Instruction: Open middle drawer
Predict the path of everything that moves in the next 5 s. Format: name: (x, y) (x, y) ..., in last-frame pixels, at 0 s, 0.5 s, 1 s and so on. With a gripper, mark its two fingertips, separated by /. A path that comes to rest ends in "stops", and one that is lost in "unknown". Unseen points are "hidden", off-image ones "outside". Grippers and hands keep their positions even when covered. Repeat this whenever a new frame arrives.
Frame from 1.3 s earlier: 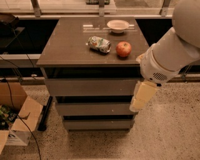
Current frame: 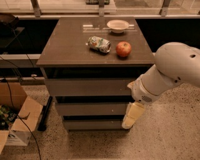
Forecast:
robot gripper: (126, 127)/(128, 86) (120, 128)/(125, 90) (115, 128)/(122, 94) (111, 129)/(120, 99) (110, 129)/(118, 101) (107, 129)/(117, 103) (107, 126)/(118, 102) (108, 122)/(120, 101) (110, 119)/(121, 101) (112, 117)/(122, 101) (112, 117)/(121, 103)

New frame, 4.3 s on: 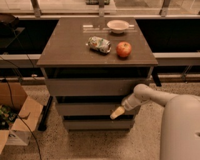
robot gripper: (112, 118)/(122, 101) (112, 117)/(122, 102) (112, 117)/(121, 104) (111, 124)/(120, 107) (110, 131)/(119, 110) (110, 137)/(118, 112) (111, 140)/(118, 112) (113, 132)/(121, 107) (112, 129)/(120, 105) (110, 124)/(119, 101) (109, 121)/(119, 99)

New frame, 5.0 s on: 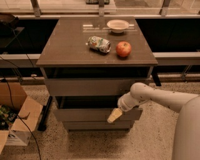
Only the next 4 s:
gray drawer: (98, 110) (98, 110) (98, 110) (98, 111) (98, 113) (98, 114) (98, 116) stops
robot gripper: (109, 121)/(119, 99) (109, 123)/(118, 101) (109, 125)/(119, 105) (110, 126)/(119, 107) (111, 126)/(119, 109) (112, 126)/(119, 110) (111, 130)/(119, 111) (111, 134)/(119, 113) (113, 138)/(120, 116)

